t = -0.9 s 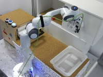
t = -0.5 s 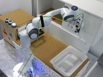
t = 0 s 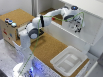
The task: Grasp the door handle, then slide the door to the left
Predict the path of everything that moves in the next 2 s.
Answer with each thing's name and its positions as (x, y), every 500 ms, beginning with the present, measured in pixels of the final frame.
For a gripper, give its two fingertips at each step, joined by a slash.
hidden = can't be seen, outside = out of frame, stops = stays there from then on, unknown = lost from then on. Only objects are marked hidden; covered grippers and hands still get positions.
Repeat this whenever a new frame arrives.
white sliding cabinet door: (80, 24) (79, 23) (78, 23) (75, 21) (73, 20)
gripper: (78, 26)/(76, 26) (78, 26)/(76, 26) (76, 26)/(75, 25) (74, 24)/(72, 23) (70, 22)/(68, 22)

